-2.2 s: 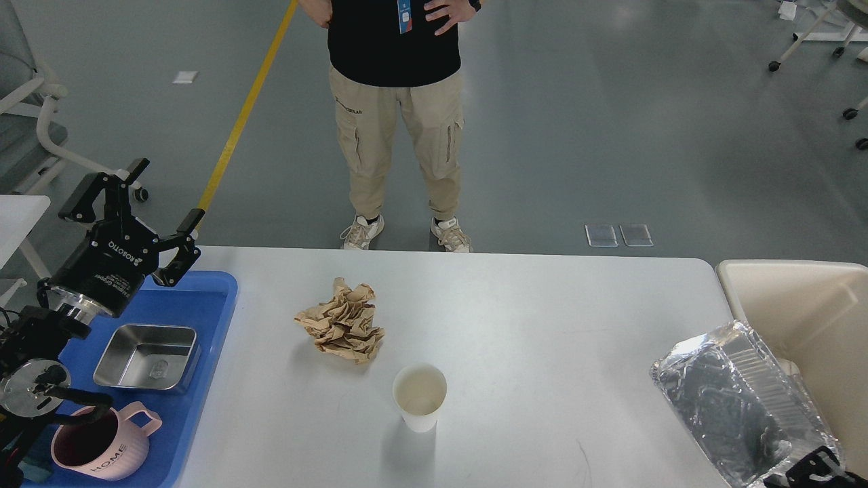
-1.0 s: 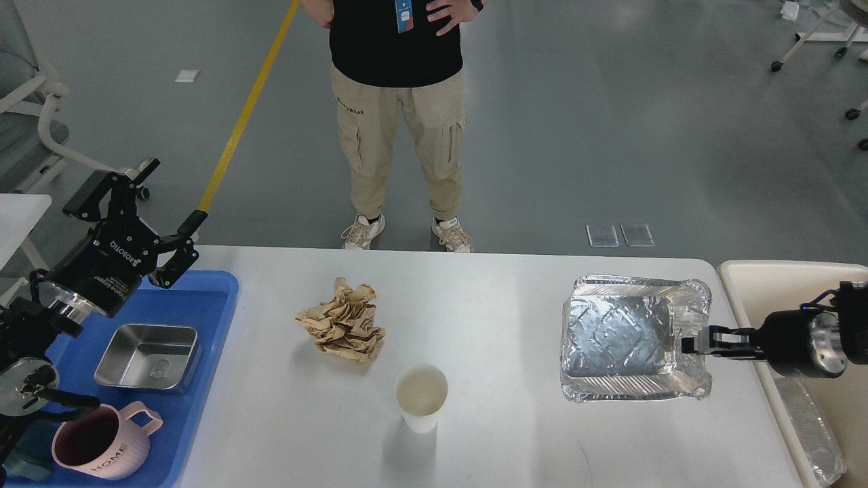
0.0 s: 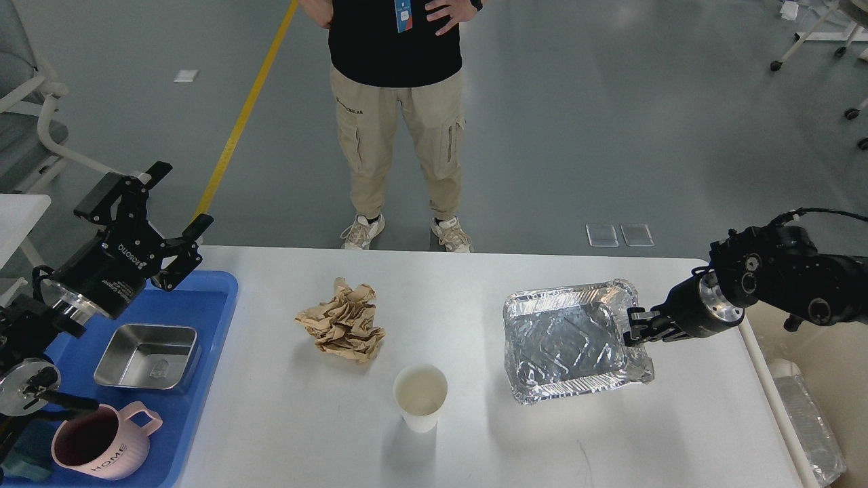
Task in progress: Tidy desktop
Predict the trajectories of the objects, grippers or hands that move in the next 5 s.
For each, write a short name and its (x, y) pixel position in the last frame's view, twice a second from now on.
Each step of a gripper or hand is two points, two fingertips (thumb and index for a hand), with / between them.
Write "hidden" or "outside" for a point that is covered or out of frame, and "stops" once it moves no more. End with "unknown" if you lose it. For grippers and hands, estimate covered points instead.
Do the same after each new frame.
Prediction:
aluminium foil tray: (576, 340) (565, 325) (552, 313) (546, 306) (541, 304) (534, 302) (532, 300) (523, 298) (518, 290) (513, 286) (510, 281)
robot's left gripper: (175, 164)/(210, 213) (190, 175)/(218, 222) (190, 175)/(212, 223) (226, 183)/(219, 225) (279, 218)/(244, 237) (236, 248)/(188, 236) (180, 254)/(127, 233) (258, 280)/(212, 259) (355, 330)/(318, 301) (406, 375)/(374, 337) (418, 400)/(398, 373)
robot's right gripper: (622, 339)/(622, 339) (616, 322)/(616, 322) (594, 313)/(594, 313) (593, 308)/(593, 308) (585, 304)/(585, 304) (582, 304)/(582, 304) (579, 301)/(579, 301) (572, 301)/(572, 301) (565, 294)/(565, 294) (560, 286)/(560, 286) (558, 281)/(558, 281)

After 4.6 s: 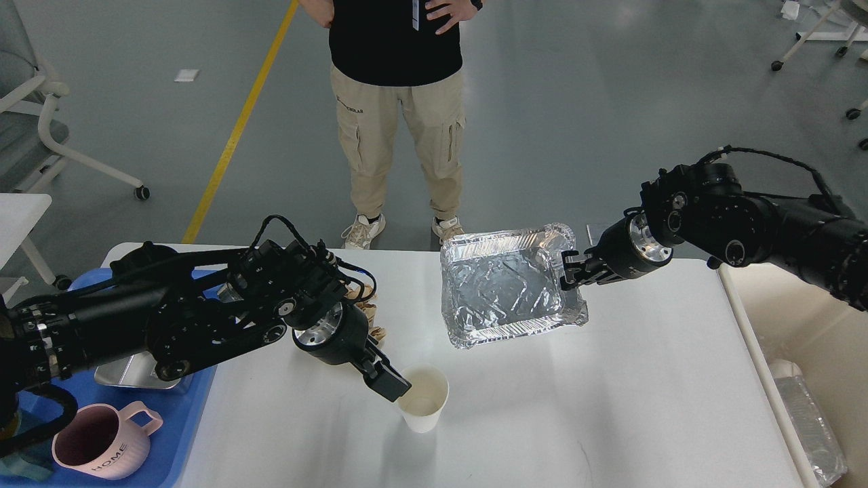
aluminium foil tray: (513, 286) (511, 282) (517, 290) (522, 299) (522, 299) (519, 296) (516, 291) (527, 296) (551, 310) (554, 322) (558, 325)
white paper cup: (420, 397) (417, 405) (395, 409) (354, 355) (329, 250) (395, 214) (456, 241) (497, 247) (503, 308) (512, 377) (516, 379)
robot's left gripper: (409, 384)/(379, 345) (416, 403)/(406, 386) (402, 405)/(402, 404) (360, 355)/(359, 354) (308, 235)/(307, 234) (386, 200)/(383, 199) (450, 228)/(446, 226) (497, 229)/(492, 225) (493, 252)/(488, 246) (506, 260)/(484, 236) (480, 188)/(437, 177)
robot's right gripper: (559, 284)/(559, 284) (560, 281)/(560, 281) (561, 289)/(561, 289) (570, 301)/(570, 301) (569, 300)/(569, 300) (566, 297)/(566, 297) (562, 290)/(562, 290) (573, 293)/(573, 293) (604, 308)/(604, 308) stops

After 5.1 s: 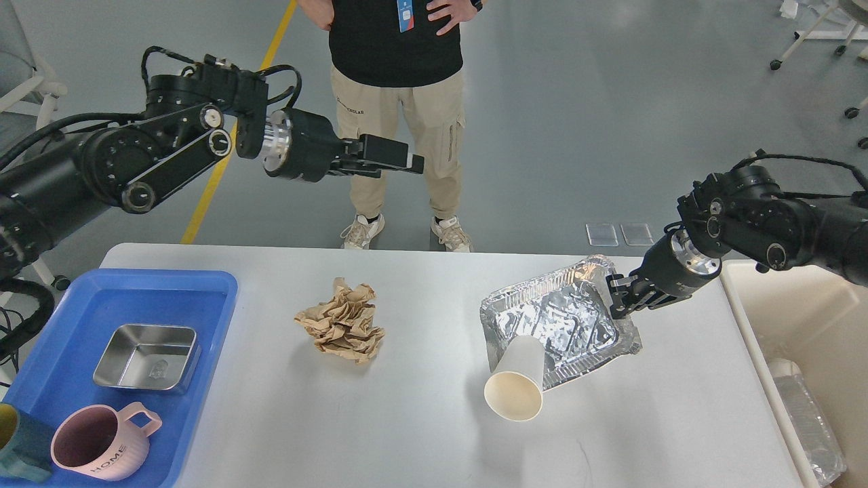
aluminium foil tray: (559, 325) (563, 326) (563, 324) (558, 321) (551, 325) (542, 325) (533, 324) (522, 324) (512, 325) (513, 323) (517, 318)
white paper cup: (517, 380) (520, 377) (521, 377) (514, 372) (507, 376) (499, 378) (491, 379) (481, 379) (472, 381) (473, 380) (477, 374)
crumpled brown paper: (342, 323) (342, 323) (342, 323) (342, 323) (342, 323) (342, 323) (342, 323) (342, 323) (342, 323) (348, 319) (359, 305)
robot's left gripper: (443, 166)/(401, 166) (278, 168)/(255, 196) (86, 169)/(111, 216) (74, 212)/(98, 262) (88, 258)/(73, 309) outside (17, 266)/outside (153, 247)/(99, 238) (318, 305)/(281, 280) (311, 319)/(302, 312) (321, 327)/(320, 326)
robot's right gripper: (610, 313)/(610, 313) (616, 314)/(616, 314) (613, 312)/(613, 312) (611, 311)/(611, 311) (603, 312)/(603, 312) (592, 313)/(592, 313) (584, 310)/(584, 310) (574, 311)/(574, 311) (562, 312)/(562, 312) (561, 308)/(561, 308) (567, 306)/(567, 306)

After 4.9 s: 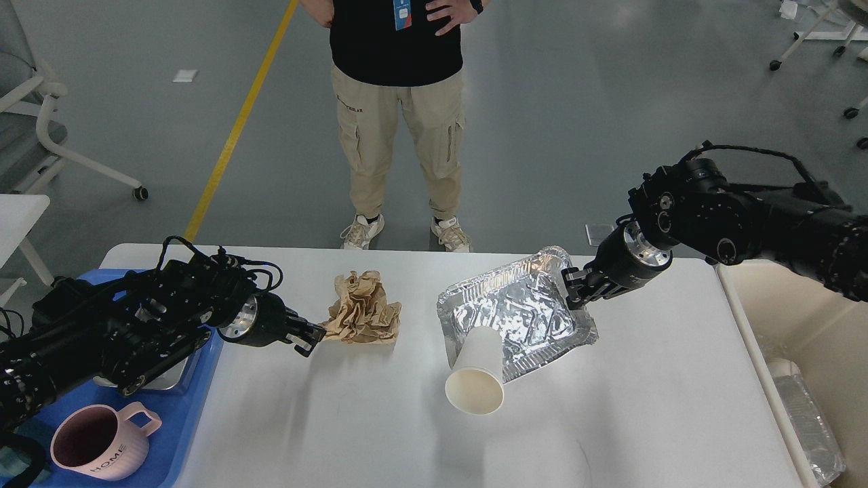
white paper cup: (476, 373) (479, 377) (479, 382) (475, 387) (477, 388) (478, 388) (479, 391) (477, 388) (476, 386) (473, 385) (467, 385)
crumpled brown paper: (361, 310) (351, 285) (366, 226) (350, 357) (337, 397) (361, 375) (377, 355) stops
hand on the right: (458, 3)/(426, 7) (458, 3)/(426, 7) (458, 3)/(427, 7) (458, 3)/(426, 7) (459, 3)/(425, 7) (460, 3)/(429, 7) (457, 3)/(424, 10) (428, 3)/(391, 15) (418, 2)/(382, 13) (433, 2)/(398, 15) (465, 4)/(431, 19)
robot's left gripper: (324, 333)/(323, 332) (316, 298)/(316, 298) (321, 234)/(320, 234) (446, 253)/(445, 253) (469, 252)/(463, 249) (326, 219)/(287, 226) (214, 307)/(165, 308) (157, 331)/(104, 307) (111, 312)/(48, 291) (171, 294)/(116, 278) (285, 307)/(242, 282)

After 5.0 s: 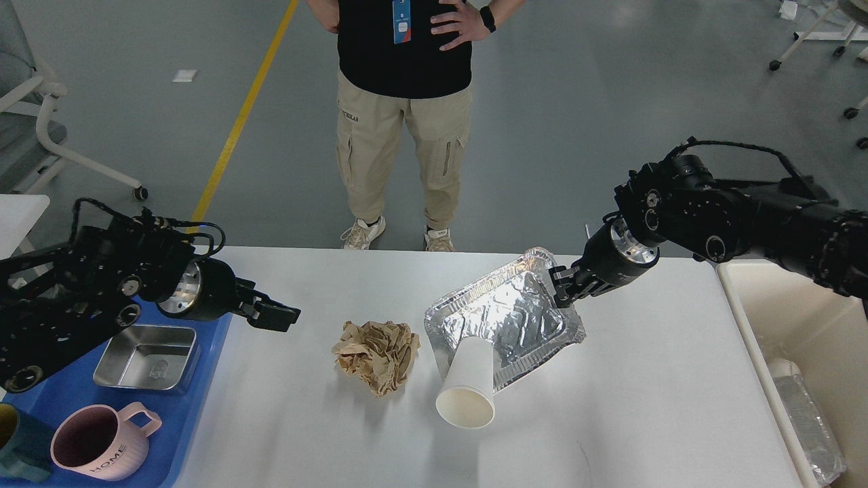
crumpled brown paper: (377, 355) (378, 356) (381, 357) (376, 353) (356, 339) (320, 265) (309, 162) (362, 173) (437, 233) (498, 275) (498, 292)
hand on the right: (465, 4)/(431, 19) (452, 4)/(417, 21) (444, 4)/(410, 22) (446, 4)/(412, 21) (448, 4)/(414, 21) (450, 4)/(416, 20) (450, 4)/(416, 20) (455, 23)/(433, 40) (459, 58)/(460, 81) (429, 9)/(403, 41) (435, 22)/(428, 30)
robot's left gripper: (285, 306)/(242, 282) (363, 333)/(324, 308) (378, 357)/(343, 335) (367, 362)/(367, 362) (348, 354)/(348, 354) (301, 294)/(301, 294) (279, 175)/(279, 175) (336, 187)/(335, 187) (404, 238)/(403, 237) (476, 275)/(476, 274) (473, 294)/(472, 293)

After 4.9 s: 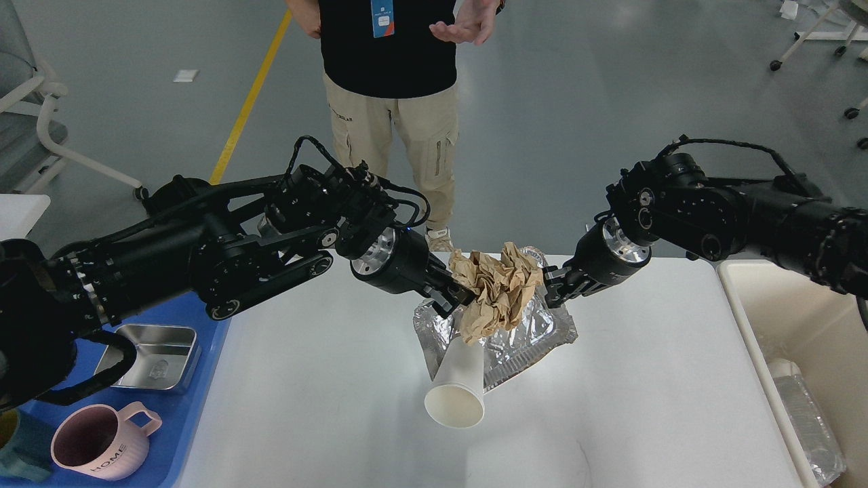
aluminium foil tray: (494, 323) (495, 323) (496, 323) (495, 323) (494, 323) (491, 320) (491, 320) (507, 312) (612, 276) (768, 273) (852, 277)
white paper cup: (457, 384) (458, 382) (460, 388) (458, 389) (457, 390) (455, 387) (454, 386) (465, 378) (552, 307) (690, 269) (793, 250)
crumpled brown paper: (496, 291) (503, 293) (499, 310) (496, 317) (495, 316) (493, 314) (492, 313) (508, 307) (620, 271) (776, 274) (855, 276)
hand on the right: (442, 23)/(431, 28) (403, 18)/(415, 35) (392, 11)/(409, 19) (366, 4)/(378, 20) outside outside outside outside outside outside outside
robot's left gripper: (474, 294)/(473, 292) (492, 304)/(481, 291) (503, 296)/(467, 265) (425, 200)/(379, 199) (317, 147)/(271, 165) (326, 125)/(282, 145) (272, 107)/(248, 144) (207, 156)/(215, 205) (175, 177)/(195, 228) (176, 173)/(196, 224) (176, 169)/(195, 221)
robot's right gripper: (546, 304)/(546, 304) (547, 303)/(547, 303) (547, 303)/(547, 303) (546, 305)/(546, 305) (545, 303)/(545, 303) (545, 301)/(545, 301) (542, 300)/(542, 300) (549, 299)/(549, 299) (644, 280)/(644, 280) (814, 325)/(814, 325) outside

